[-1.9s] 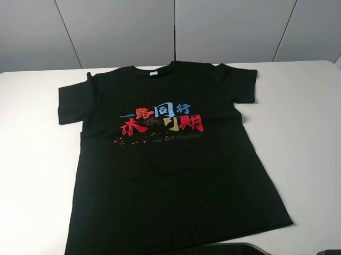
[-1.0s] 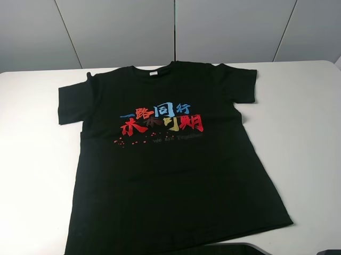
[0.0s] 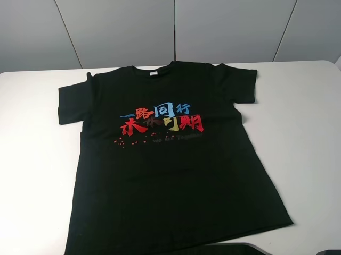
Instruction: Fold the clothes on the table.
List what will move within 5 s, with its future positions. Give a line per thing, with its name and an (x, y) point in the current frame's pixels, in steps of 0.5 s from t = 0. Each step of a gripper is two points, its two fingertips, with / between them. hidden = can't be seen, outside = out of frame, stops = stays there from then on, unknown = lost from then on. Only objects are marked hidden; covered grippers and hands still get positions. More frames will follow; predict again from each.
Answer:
left gripper: outside outside outside outside (45, 101)/(34, 80) (70, 116)/(56, 105) (84, 128)/(71, 124) (84, 135)/(73, 130) (84, 141)/(75, 136) (85, 143)/(77, 140) (85, 145)/(76, 137)
right gripper: outside outside outside (333, 38)/(340, 44) (277, 75)/(299, 70) (257, 105)/(281, 96) (250, 116)/(270, 109) (241, 118)/(256, 115) (233, 123)/(246, 123) (237, 129)/(250, 127) (239, 128)/(252, 126)

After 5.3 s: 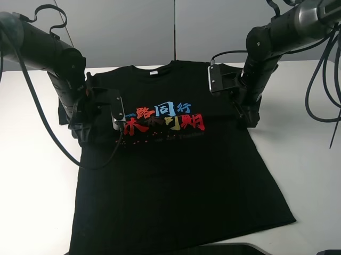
black printed T-shirt: (170, 157) (170, 157) (169, 156) (169, 156) (169, 155) (167, 154) (166, 151) (164, 104) (160, 60) (158, 75) (161, 109)
left gripper: (84, 146)/(76, 136) (84, 148)/(77, 139) (85, 144)/(78, 136) (86, 139)/(80, 133) (86, 139)/(81, 133) (87, 139)/(83, 133) (88, 138)/(86, 134) (86, 83)/(84, 80) (81, 28)/(78, 26) (78, 51)/(75, 49) (79, 107)/(77, 104)
right gripper: (240, 127)/(253, 126) (240, 127)/(251, 126) (239, 127)/(249, 127) (239, 127)/(248, 127) (239, 127)/(247, 127) (240, 127)/(247, 128) (242, 129)/(246, 129) (243, 75)/(247, 75) (243, 26)/(247, 28) (239, 51)/(243, 52) (240, 104)/(244, 106)

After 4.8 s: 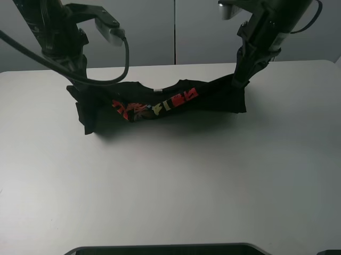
black printed T-shirt: (159, 101) (164, 119) (162, 121) (160, 106) (159, 88) (159, 32) (158, 84) (157, 116) (155, 108) (155, 100) (157, 98)
left gripper: (81, 89)/(79, 86) (77, 134)/(75, 132) (73, 131)/(71, 129) (81, 103)/(78, 101) (74, 82)/(71, 80) outside (72, 134)/(70, 131) (74, 138)/(71, 135) (77, 109)/(74, 107) (82, 101)/(79, 100) (91, 107)/(88, 106)
right gripper: (235, 85)/(239, 87) (247, 133)/(251, 134) (236, 118)/(240, 119) (231, 95)/(235, 97) (234, 80)/(238, 82) (240, 11)/(243, 13) (243, 81)/(247, 83) (243, 122)/(246, 123) (228, 92)/(232, 94) (218, 84)/(222, 86) (226, 96)/(230, 98)

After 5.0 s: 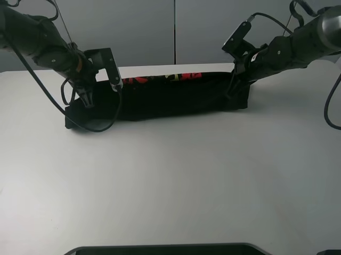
black printed T-shirt: (157, 98) (157, 100) (157, 100) (157, 100) (157, 100) (156, 100) (149, 101) (159, 100) (194, 98) (217, 95) (208, 96)
left gripper: (91, 107)/(88, 106) (96, 109)/(89, 105) (96, 85)/(88, 80) (100, 90)/(102, 82) (104, 97)/(109, 87) (104, 98)/(109, 88) (104, 99)/(109, 88) (103, 100)/(109, 90) (101, 100)/(108, 91) (99, 101)/(108, 92) (97, 92)/(106, 83)
right gripper: (226, 96)/(230, 98) (223, 89)/(229, 92) (221, 63)/(231, 70) (231, 74)/(256, 77) (231, 80)/(254, 98) (224, 81)/(240, 101) (216, 86)/(224, 99) (227, 85)/(231, 92) (265, 74)/(268, 79) (281, 53)/(284, 58) (233, 52)/(236, 57)

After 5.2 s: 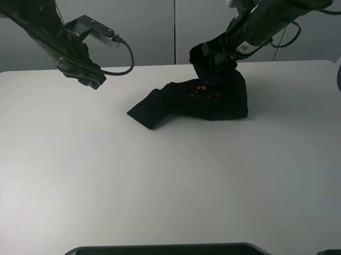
black printed T-shirt: (200, 97) (189, 101) (180, 103) stops
left gripper: (96, 88)/(104, 79) (92, 74)/(99, 65) (89, 64)/(95, 54) (89, 62)/(95, 52) (86, 52)/(92, 42) (74, 23)/(78, 15) outside outside outside outside outside
right gripper: (208, 55)/(211, 61) (180, 77)/(183, 83) (153, 95)/(156, 101) (131, 100)/(134, 105) (124, 101)/(127, 108) (124, 99)/(128, 113) (123, 90)/(126, 107) (123, 82)/(124, 101) (180, 37)/(192, 46) (219, 8)/(238, 10) outside

